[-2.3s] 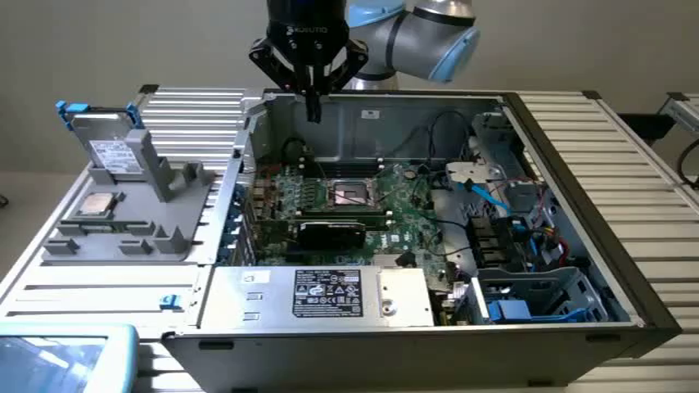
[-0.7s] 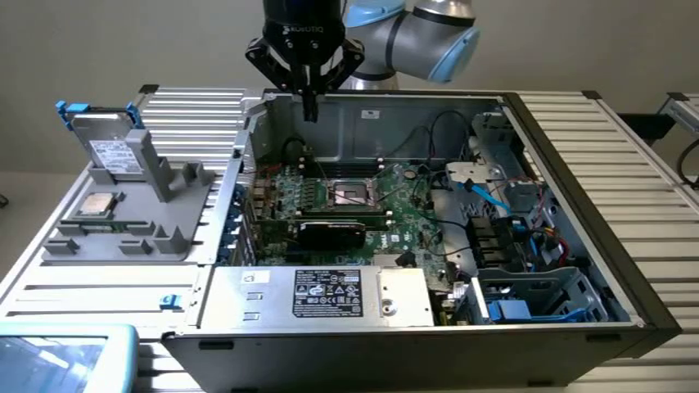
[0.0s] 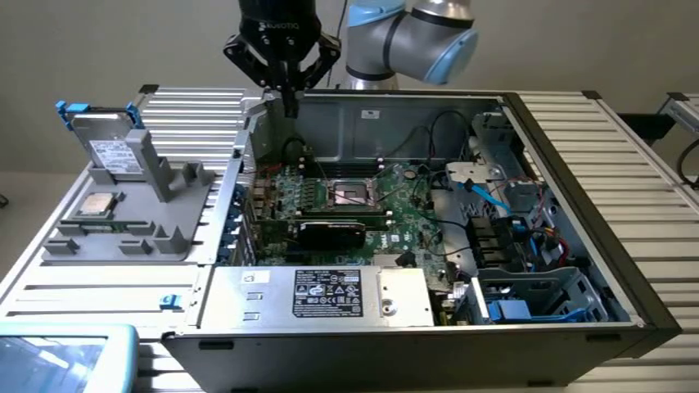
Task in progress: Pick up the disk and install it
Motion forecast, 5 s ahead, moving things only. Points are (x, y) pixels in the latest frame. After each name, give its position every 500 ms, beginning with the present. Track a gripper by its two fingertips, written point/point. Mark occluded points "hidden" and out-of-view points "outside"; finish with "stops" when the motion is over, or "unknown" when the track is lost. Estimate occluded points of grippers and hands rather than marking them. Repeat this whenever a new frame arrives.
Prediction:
gripper: (290, 116)/(289, 116) (275, 113)/(275, 113) (263, 108)/(262, 108) (250, 104)/(250, 104) (237, 100)/(236, 100) (224, 96)/(223, 96) (210, 93)/(209, 93) (196, 90)/(195, 90) (181, 87)/(180, 87) (166, 85)/(165, 85) (150, 84)/(150, 84)

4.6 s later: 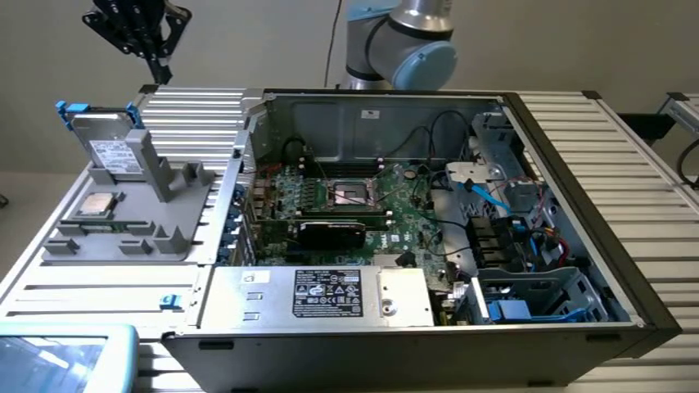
gripper: (163, 85)/(162, 85) (147, 83)/(147, 83) (132, 82)/(132, 82) (117, 81)/(116, 81) (102, 80)/(102, 80) (88, 79)/(87, 79) (73, 80)/(73, 80) (64, 81)/(63, 81) stops

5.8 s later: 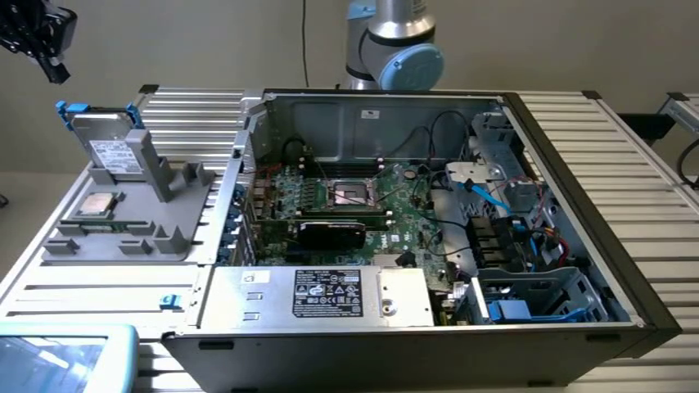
gripper: (63, 86)/(62, 86) (63, 86)/(62, 86) (65, 90)/(65, 90) (69, 96)/(69, 96) (74, 101)/(73, 101) stops

